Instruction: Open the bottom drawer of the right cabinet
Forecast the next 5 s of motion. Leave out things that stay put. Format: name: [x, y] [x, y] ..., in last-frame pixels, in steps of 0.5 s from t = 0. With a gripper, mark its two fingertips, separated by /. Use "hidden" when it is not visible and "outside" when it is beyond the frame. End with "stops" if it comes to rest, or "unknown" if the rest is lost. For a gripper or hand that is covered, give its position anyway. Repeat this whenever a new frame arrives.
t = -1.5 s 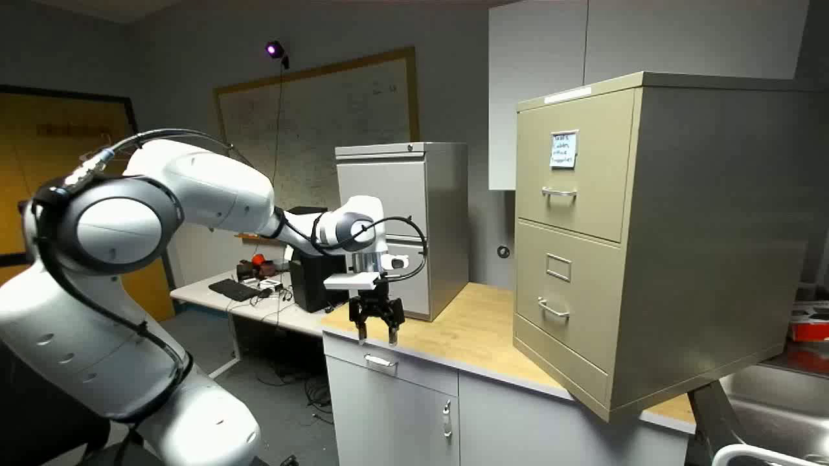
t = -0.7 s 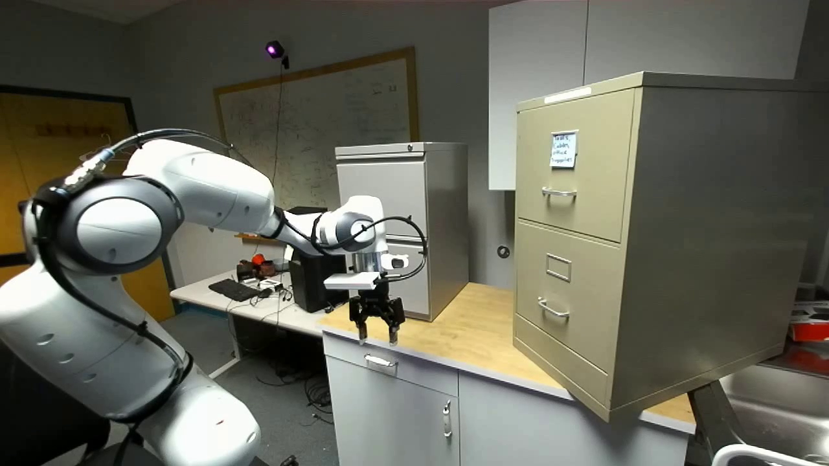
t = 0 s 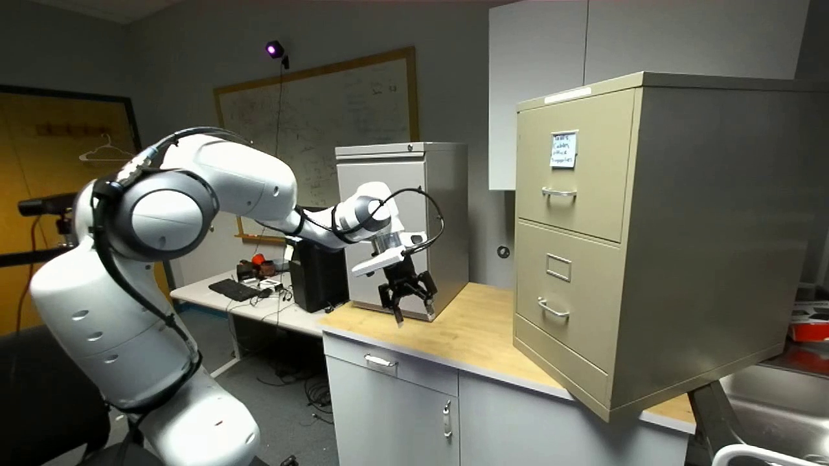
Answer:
gripper: [431, 315]/[403, 322] [478, 293]/[449, 305] [515, 284]/[487, 297] [538, 292]/[510, 304] [549, 306]/[519, 317] [549, 307]/[519, 316] [549, 307]/[534, 312] [547, 307]/[535, 310] [549, 309]/[539, 315] stops

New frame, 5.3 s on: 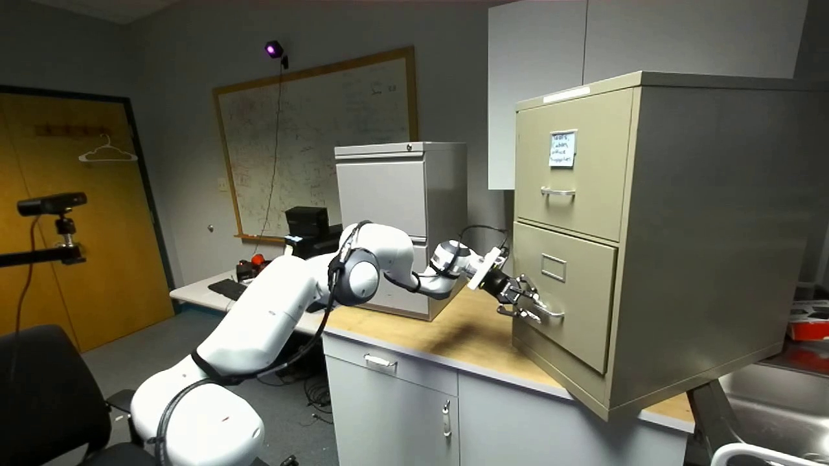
gripper: [544, 306]/[537, 316] [516, 306]/[508, 316] [460, 346]/[450, 351] [475, 347]/[447, 354] [506, 316]/[478, 332] [520, 297]/[494, 314] [534, 298]/[509, 316] [538, 312]/[512, 329] [537, 312]/[522, 321] [536, 312]/[527, 318] [534, 312]/[530, 315]

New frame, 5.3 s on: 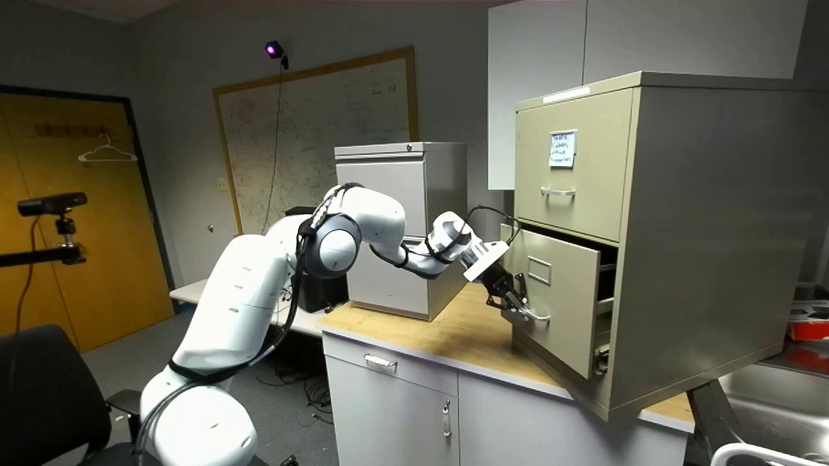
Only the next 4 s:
beige filing cabinet drawer: [556, 300] [552, 304] [547, 307] [534, 314] [514, 323] [492, 333] stops
gripper: [530, 312]/[526, 316] [520, 314]/[516, 318] [505, 316]/[501, 319] [470, 318]/[466, 321] [393, 335]/[388, 337] [363, 349]/[340, 350] stops

